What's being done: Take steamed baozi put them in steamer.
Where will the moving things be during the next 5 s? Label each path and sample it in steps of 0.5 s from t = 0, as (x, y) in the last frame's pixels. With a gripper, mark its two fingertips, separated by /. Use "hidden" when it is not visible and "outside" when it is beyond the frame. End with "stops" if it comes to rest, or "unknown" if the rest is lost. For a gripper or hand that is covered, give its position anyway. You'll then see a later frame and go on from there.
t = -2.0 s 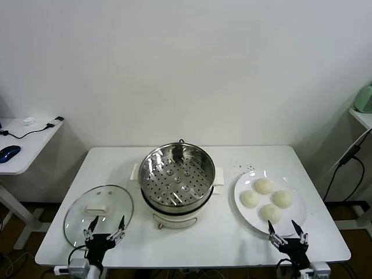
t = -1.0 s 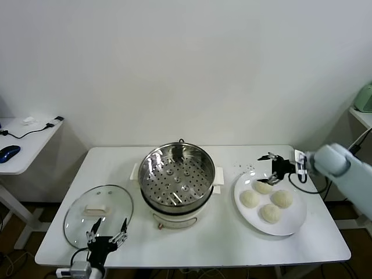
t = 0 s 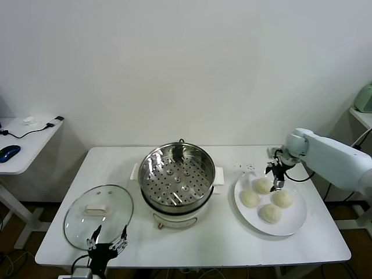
white steamed bun: (263, 186) (263, 185) (251, 158) (194, 145) (187, 156) (180, 163) stops
robot's right gripper: (266, 175)/(269, 193) (263, 178)/(265, 191) (231, 136)/(237, 150) (185, 147)/(200, 156) (176, 157)/(191, 161) (170, 159)/(190, 164) (205, 133)/(224, 145) (257, 163)/(266, 184) (257, 186)/(260, 206) (251, 189)/(253, 205) (251, 186)/(254, 200)

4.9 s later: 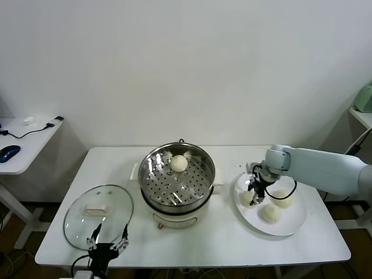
white steamed bun: (249, 199) (246, 167) (189, 146) (164, 170) (158, 178) stops
white steamed bun: (270, 213) (270, 213) (270, 213) (270, 213) (270, 213) (270, 213) (270, 213) (270, 213) (270, 213) (267, 193) (227, 185)
robot's right gripper: (251, 190)/(253, 204) (239, 149)/(241, 164) (182, 143)/(183, 158) (164, 164)/(165, 179) (160, 166)/(161, 185) (197, 147)/(201, 167) (267, 176)/(273, 198) (272, 198)/(277, 219) (271, 205)/(275, 223) (267, 185)/(272, 201) (203, 148)/(215, 162)

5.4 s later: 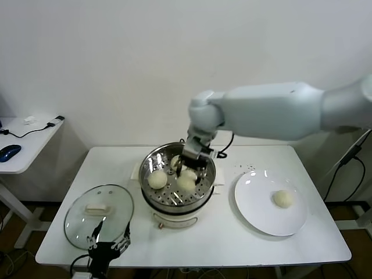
white steamed bun: (187, 181) (177, 194) (175, 197) stops
white steamed bun: (282, 199) (282, 199) (282, 199) (282, 199) (282, 199) (282, 199) (275, 183) (237, 164) (200, 163) (196, 175) (195, 177)
robot's left gripper: (103, 222)/(129, 222) (102, 221)/(128, 221) (102, 220)/(128, 220) (101, 219)/(128, 219) (101, 222)/(127, 222) (101, 223)/(127, 223) (100, 222)/(127, 222) (101, 216)/(128, 217) (100, 214)/(126, 214) stops
robot's right gripper: (177, 181)/(195, 188) (166, 195)/(185, 199) (171, 177)/(195, 184) (254, 150)/(269, 168) (283, 175)/(291, 194) (282, 188)/(288, 206) (279, 183)/(282, 197) (229, 141)/(232, 156) (198, 160)/(201, 175) (196, 171)/(200, 187) (189, 157)/(192, 177)

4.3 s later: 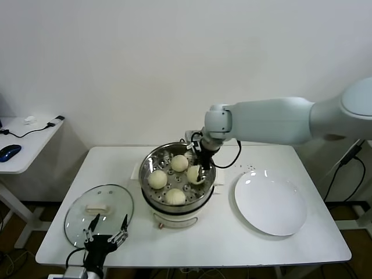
glass lid with white handle: (99, 217) (99, 217) (99, 217) (99, 217) (99, 217) (99, 217) (99, 217) (99, 217) (98, 217) (98, 212) (110, 192)
robot's left gripper: (99, 214)/(126, 214) (99, 214)/(126, 214) (101, 212)/(128, 212) (94, 202)/(122, 203) (81, 195)/(108, 201) (85, 200)/(100, 211) (89, 204)/(97, 215) (89, 198)/(95, 209) (92, 200)/(95, 206) (88, 200)/(89, 201) (67, 171)/(69, 172)
robot's right gripper: (197, 168)/(200, 183) (192, 165)/(196, 184) (190, 131)/(190, 152) (236, 110)/(222, 126) (274, 146)/(255, 154) (291, 191)/(269, 194) (291, 195)/(269, 196) (292, 199)/(270, 200) (290, 200)/(268, 202) (290, 200)/(268, 201) (293, 200)/(270, 201)

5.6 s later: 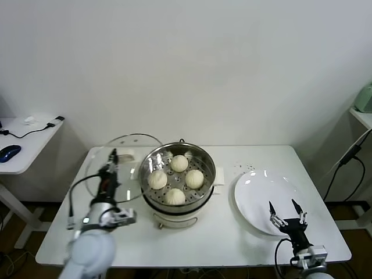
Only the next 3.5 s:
glass lid with white handle: (124, 167) (142, 169) (159, 171) (177, 173) stops
robot's left gripper: (112, 149)/(113, 150) (157, 153)/(157, 154) (169, 154)/(169, 156) (170, 156)/(170, 157) (169, 155)/(170, 158) (170, 151)/(174, 163) (146, 149)/(165, 165) (90, 174)/(116, 179)
robot's right gripper: (292, 202)/(268, 203) (294, 206)/(270, 207) (299, 209)/(275, 209) (298, 208)/(274, 208) (295, 206)/(272, 206) (290, 206)/(267, 207) (292, 204)/(268, 204) (296, 202)/(272, 202)

